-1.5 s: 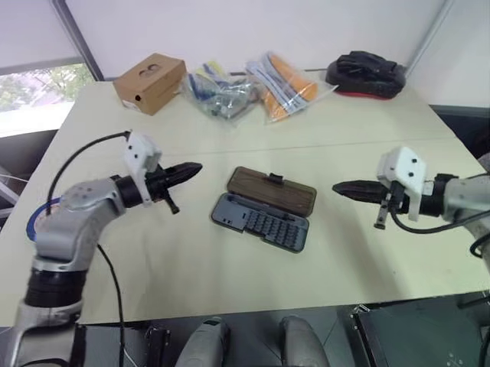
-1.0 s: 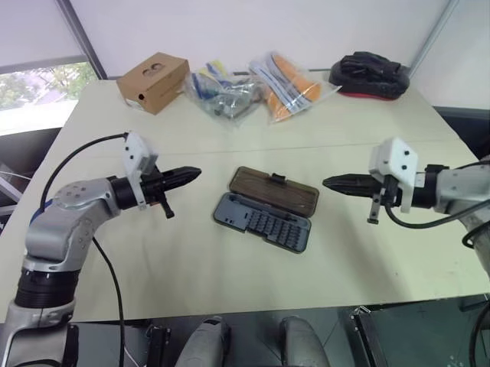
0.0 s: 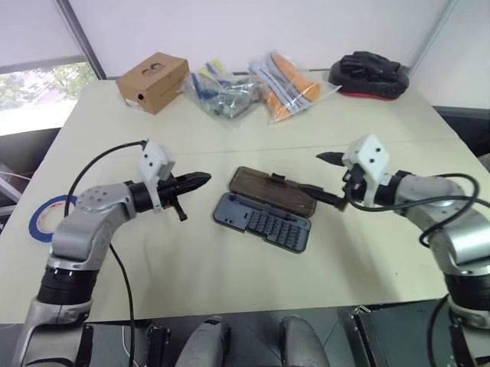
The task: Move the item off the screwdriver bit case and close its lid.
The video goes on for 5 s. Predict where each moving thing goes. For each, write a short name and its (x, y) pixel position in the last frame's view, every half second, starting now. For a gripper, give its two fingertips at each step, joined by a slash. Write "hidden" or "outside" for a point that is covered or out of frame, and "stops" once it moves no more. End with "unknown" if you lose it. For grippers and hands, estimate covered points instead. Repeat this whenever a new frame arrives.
screwdriver bit case: (266, 209) (264, 209) (262, 209) (262, 209) (258, 210) (255, 211) (254, 213) (254, 213) (254, 213) (256, 214) (274, 238)
left gripper: (211, 175)/(210, 177) (214, 179)/(213, 181) (217, 182)/(216, 184) stops
right gripper: (299, 187)/(316, 156) (300, 191)/(322, 164) (301, 195)/(328, 173) (305, 192)/(337, 174) (303, 191)/(333, 172) (299, 193)/(329, 174) (287, 202)/(318, 181) (291, 202)/(319, 181) (292, 204)/(318, 183) (296, 205)/(307, 194) (295, 205)/(300, 203)

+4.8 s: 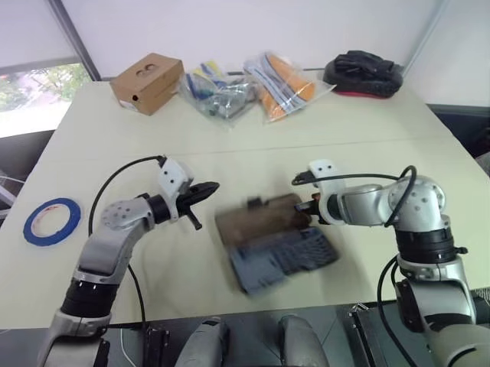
screwdriver bit case: (274, 242) (274, 232) (274, 222) (274, 214) (274, 214) (274, 214) (274, 214) (274, 214) (272, 214) (270, 213) (269, 211)
left gripper: (220, 183)/(218, 186) (219, 184)/(218, 187) (219, 185)/(217, 187) (218, 186)/(217, 188) (223, 189)/(221, 191) (242, 203)/(240, 206) (253, 224)/(251, 227) (254, 229)/(252, 231) (250, 228)/(249, 230) (247, 225)/(246, 228) (244, 220)/(243, 222)
right gripper: (294, 207)/(299, 205) (297, 201)/(302, 199) (300, 196)/(304, 193) (302, 191)/(306, 189) (296, 192)/(315, 181) (289, 173)/(321, 158) (285, 159)/(317, 139) (277, 177)/(300, 151) (272, 184)/(292, 160) (278, 183)/(287, 171) (282, 181)/(283, 177)

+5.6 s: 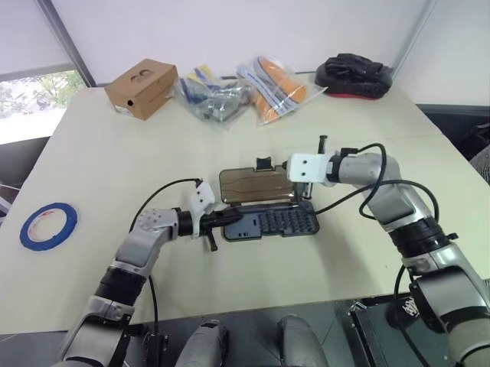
screwdriver bit case: (268, 203) (267, 200) (268, 202) (268, 203) (269, 205) (274, 219) stops
left gripper: (243, 215)/(242, 217) (227, 159)/(225, 162) (230, 166)/(229, 168) (233, 171)/(231, 174) (240, 175)/(238, 177) (242, 211)/(241, 213) (249, 211)/(248, 213) (260, 208)/(258, 210) (269, 193)/(268, 195) (276, 193)/(275, 195) (283, 196)/(282, 199)
right gripper: (283, 167)/(283, 164) (283, 164)/(283, 161) (281, 165)/(281, 160) (278, 180)/(280, 153) (296, 167)/(307, 128) (312, 158)/(329, 120) (300, 172)/(315, 140) (286, 215)/(290, 200) (273, 245)/(272, 242) (270, 240)/(270, 238) (269, 240)/(270, 237)

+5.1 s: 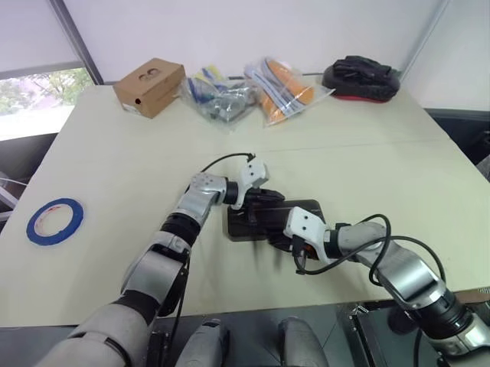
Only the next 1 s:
left gripper: (285, 197)/(283, 200) (282, 201)/(280, 203) (256, 193)/(255, 195)
right gripper: (269, 240)/(269, 237) (266, 236)/(267, 233) (286, 240)/(286, 237)

